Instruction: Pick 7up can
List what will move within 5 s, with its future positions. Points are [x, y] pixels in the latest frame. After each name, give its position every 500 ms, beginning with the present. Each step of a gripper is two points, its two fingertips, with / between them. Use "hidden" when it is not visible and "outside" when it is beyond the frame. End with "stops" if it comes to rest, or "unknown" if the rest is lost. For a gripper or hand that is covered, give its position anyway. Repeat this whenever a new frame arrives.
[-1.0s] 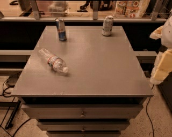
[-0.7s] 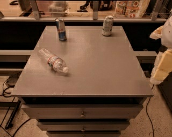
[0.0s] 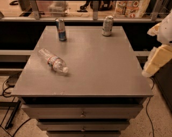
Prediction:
robot gripper: [145, 74]/[149, 33] [140, 69]/[148, 31] [135, 64]/[147, 29] [129, 59]/[145, 27] [124, 53]/[141, 26] [118, 47]/[137, 26] [114, 44]/[136, 26] [110, 39]/[132, 24] [104, 32]/[126, 21] [104, 33]/[125, 21] [101, 32]/[121, 21]

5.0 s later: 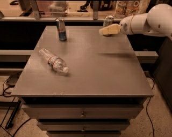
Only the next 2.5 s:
robot gripper: [101, 32]/[121, 21] [97, 31]/[116, 21] [96, 30]/[113, 20] [97, 28]/[111, 20] [100, 26]/[109, 20] [103, 24]/[106, 21]

